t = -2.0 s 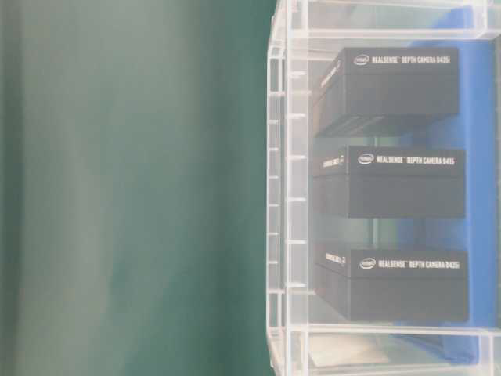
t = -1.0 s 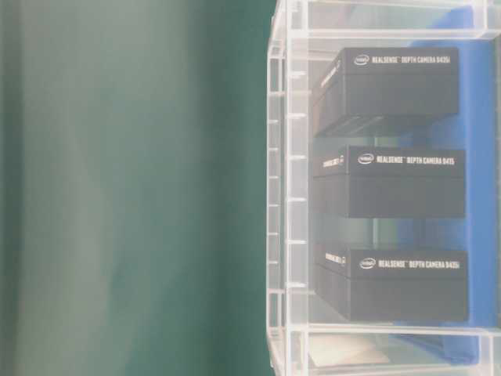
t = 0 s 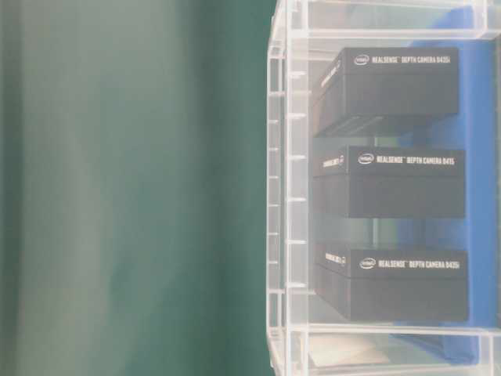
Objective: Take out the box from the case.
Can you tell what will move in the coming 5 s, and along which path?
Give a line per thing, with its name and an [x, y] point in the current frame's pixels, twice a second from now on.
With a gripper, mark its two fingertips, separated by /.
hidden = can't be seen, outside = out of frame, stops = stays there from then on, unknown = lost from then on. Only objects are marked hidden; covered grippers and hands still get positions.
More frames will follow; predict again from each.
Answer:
robot's right gripper: outside outside outside outside outside outside outside outside outside outside [208, 39]/outside

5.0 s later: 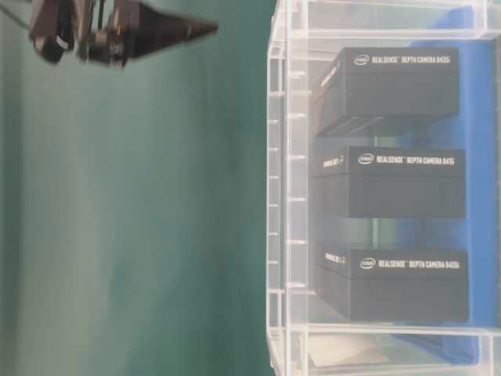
robot's right gripper: [208, 37]/outside [211, 153]/[224, 69] [212, 223]/[229, 139] [214, 233]/[231, 148] [218, 233]/[235, 148] [223, 232]/[239, 147] [237, 233]/[251, 148] [271, 228]/[284, 142] [294, 233]/[306, 149] [322, 231]/[332, 148] [333, 229]/[344, 146]

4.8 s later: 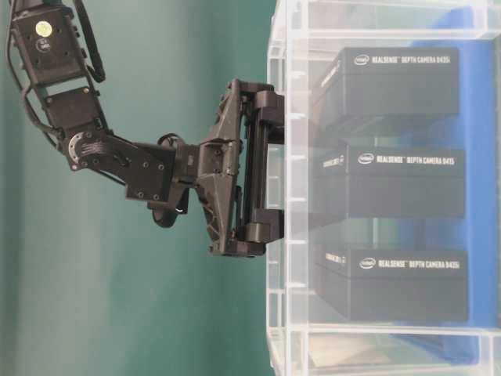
black RealSense D415 camera box: [391, 181] [391, 176] [391, 171] [339, 166] [273, 162] [203, 158] [167, 149] [163, 146] [162, 145] [159, 142] [151, 133]
robot's right gripper: [331, 229]/[341, 145] [334, 226]/[345, 149] [338, 207]/[344, 145] [319, 212]/[326, 151] [239, 204]/[245, 141] [147, 193]/[156, 130] [107, 184]/[116, 120] [107, 183]/[116, 120] [106, 182]/[115, 119] [106, 182]/[115, 119] [83, 187]/[93, 110]

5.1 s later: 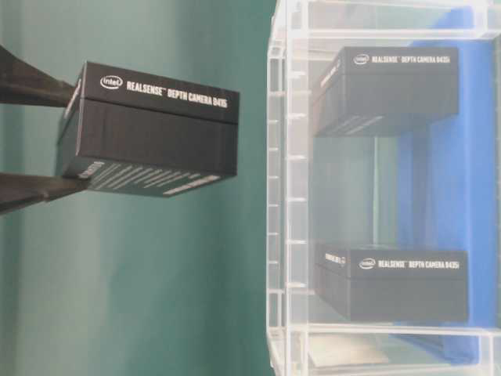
black RealSense D415 camera box: [149, 132] [147, 121] [169, 113] [256, 113] [404, 131] [456, 147] [479, 160] stops
robot's right gripper: [75, 187]/[86, 106] [34, 190]/[54, 81] [24, 204]/[55, 63] [100, 208]/[124, 65] [312, 224]/[329, 81] [476, 227]/[492, 97] outside outside [483, 244]/outside [425, 247]/[453, 82] [239, 232]/[268, 77]

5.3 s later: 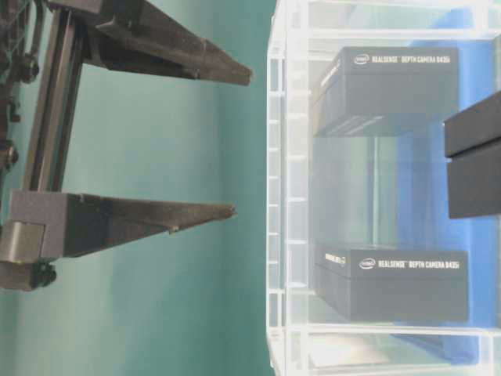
robot's right gripper: [210, 228]/[236, 73] [212, 191]/[229, 38] [194, 25]/outside outside outside outside outside outside outside outside outside

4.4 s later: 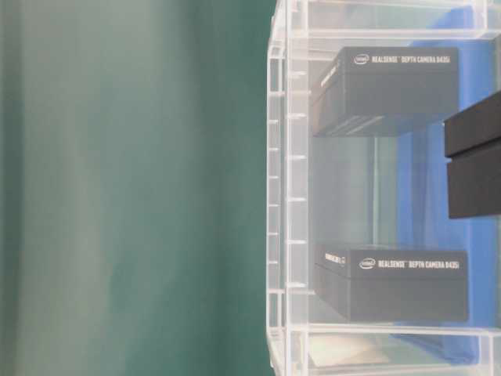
robot's left gripper: outside outside outside/[157, 331] [164, 307]/[140, 218] [173, 299]/[153, 209] [178, 304]/[160, 214] [191, 310]/[176, 220] [239, 319]/[228, 228] [275, 321]/[267, 234] [315, 315]/[310, 229] [329, 315]/[324, 231]

